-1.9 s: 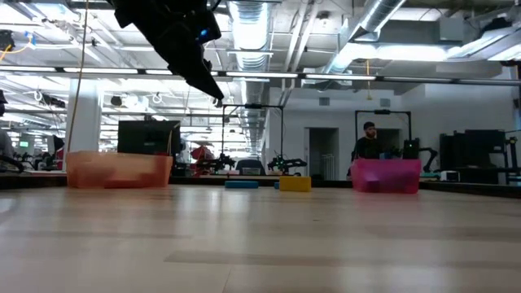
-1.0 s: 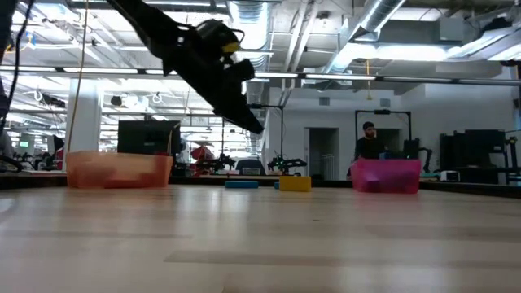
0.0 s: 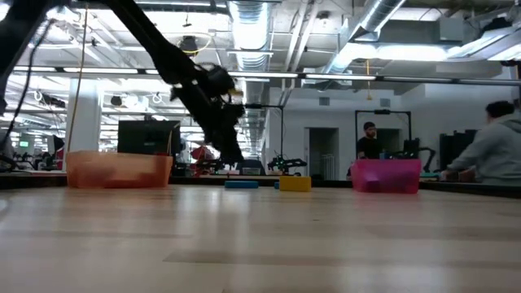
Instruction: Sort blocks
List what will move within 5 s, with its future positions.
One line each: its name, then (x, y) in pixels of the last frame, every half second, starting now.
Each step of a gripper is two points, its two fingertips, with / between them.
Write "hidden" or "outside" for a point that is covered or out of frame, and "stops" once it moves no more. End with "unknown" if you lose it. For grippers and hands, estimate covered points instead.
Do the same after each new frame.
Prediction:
blue block: (242, 185) (246, 185) (243, 185) (235, 183) (233, 183) (233, 183) (246, 149) (269, 64) (273, 61) (276, 58) (279, 55)
robot's left gripper: (237, 161)/(241, 161) (245, 187)/(248, 187) (245, 178)/(248, 179) (232, 186)/(234, 186) (217, 190)/(217, 191) (228, 189)/(228, 190) (239, 161)/(239, 160) (267, 76)/(265, 74) (273, 69)/(271, 68) (278, 63)/(277, 62) (280, 62)/(278, 61)
robot's right gripper: outside outside outside outside outside outside (394, 74)/(393, 75) (306, 50)/(312, 49) (291, 39)/(295, 44) (288, 42)/(292, 45) (291, 27)/(296, 32)

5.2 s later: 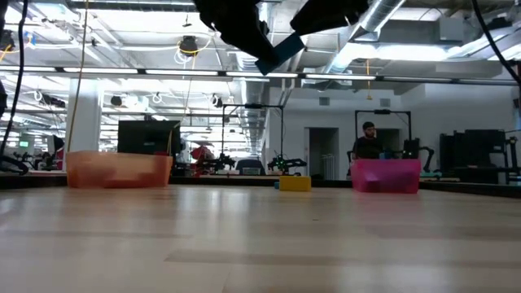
blue block: (280, 54) (282, 47) (281, 49) (294, 58) (355, 93) (387, 130) (389, 163) stops
robot's left gripper: (279, 62)/(278, 61) (284, 55)/(282, 54) (281, 59)/(280, 58) (280, 65)/(278, 63) (249, 102)/(245, 99) (258, 130)/(255, 127) (275, 117)/(274, 115) (275, 116)/(275, 118) (274, 108)/(274, 110) (263, 117)/(262, 119) (277, 140)/(276, 140)
robot's right gripper: (291, 28)/(298, 33) (287, 50)/(293, 53) (284, 49)/(288, 51) (290, 56)/(291, 56) (361, 91)/(362, 90) (388, 126)/(390, 126) (390, 159)/(393, 157) (386, 126)/(397, 124) (380, 75)/(386, 84) (409, 58)/(405, 72) (442, 70)/(428, 86)

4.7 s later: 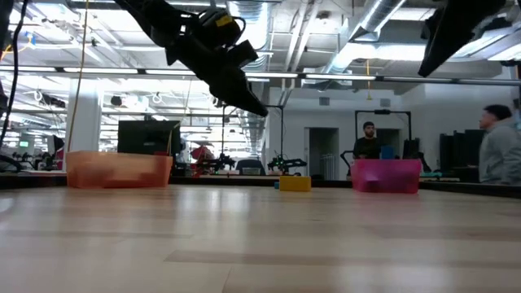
yellow block: (295, 184) (295, 184) (295, 184) (295, 184) (295, 184) (295, 184) (298, 184) (300, 184) (297, 184) (289, 183) (278, 183)
robot's left gripper: (266, 116)/(264, 116) (287, 139)/(290, 140) (284, 143)/(285, 144) (289, 177)/(289, 181) (288, 178)/(286, 182) (278, 181)/(277, 182) (280, 181)/(276, 183) (269, 173)/(265, 175) (245, 147)/(241, 139) (242, 143)/(233, 132) (238, 139)/(226, 127)
robot's right gripper: (429, 60)/(420, 76) (455, 83)/(438, 97) (458, 90)/(439, 99) (464, 83)/(443, 95) (457, 79)/(438, 91) (451, 74)/(433, 88) (375, 105)/(376, 106) (328, 142)/(331, 142) (317, 180)/(320, 179) (305, 188)/(309, 186) (291, 178)/(298, 176)

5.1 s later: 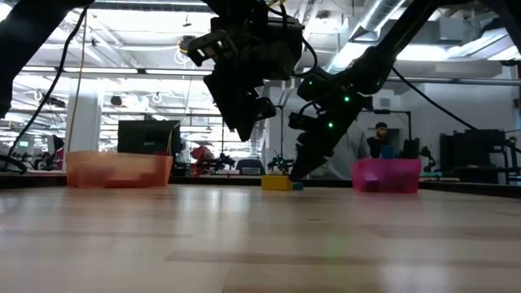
yellow block: (277, 183) (271, 182) (274, 182) (287, 164) (321, 150) (341, 149) (365, 155) hidden hidden hidden hidden
robot's left gripper: (238, 139)/(226, 127) (238, 139)/(227, 127) (237, 139)/(225, 127) (219, 138)/(207, 126) (209, 136)/(195, 123) (211, 137)/(196, 124) (211, 136)/(197, 123) (233, 136)/(218, 124) (287, 128)/(274, 118) (317, 144)/(307, 140) (296, 156)/(293, 155)
robot's right gripper: (289, 178)/(296, 176) (269, 183)/(279, 180) (270, 183)/(278, 180) (281, 161)/(286, 160) (320, 148)/(323, 148) (341, 150)/(344, 149) (371, 153)/(372, 151) (477, 113)/(473, 116) outside outside outside

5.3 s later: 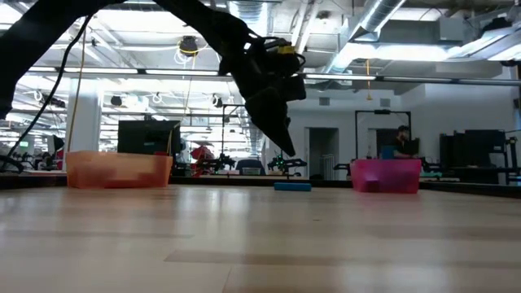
robot's left gripper: (292, 156)/(290, 154) (291, 157)/(289, 155) (291, 157)/(289, 155) (291, 157)/(289, 155) (291, 157)/(289, 155) (289, 158)/(287, 156) (289, 158)/(287, 156) (286, 159)/(284, 157) (286, 158)/(283, 156) (280, 136)/(277, 135) (273, 136)/(271, 134)

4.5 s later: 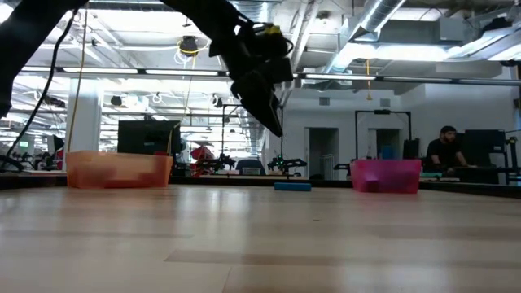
blue block: (292, 186) (292, 186) (292, 186) (292, 186) (292, 186) (292, 186) (292, 186) (292, 186) (292, 186) (306, 180) (340, 165)
robot's left gripper: (280, 136)/(277, 135) (273, 136)/(271, 134) (265, 175)/(263, 174) (276, 164)/(275, 161) (269, 172)/(267, 167) (263, 174)/(259, 168) (260, 143)/(254, 134) (253, 111)/(243, 98) (255, 98)/(237, 82) (231, 130)/(209, 115) (249, 136)/(225, 125)
robot's right gripper: outside outside outside (495, 13)/(468, 53) (347, 108)/(355, 110) (316, 146)/(325, 148) (293, 175)/(302, 175) (299, 186)/(305, 184) (299, 195)/(303, 194) (304, 191)/(307, 190) (340, 172)/(343, 170)

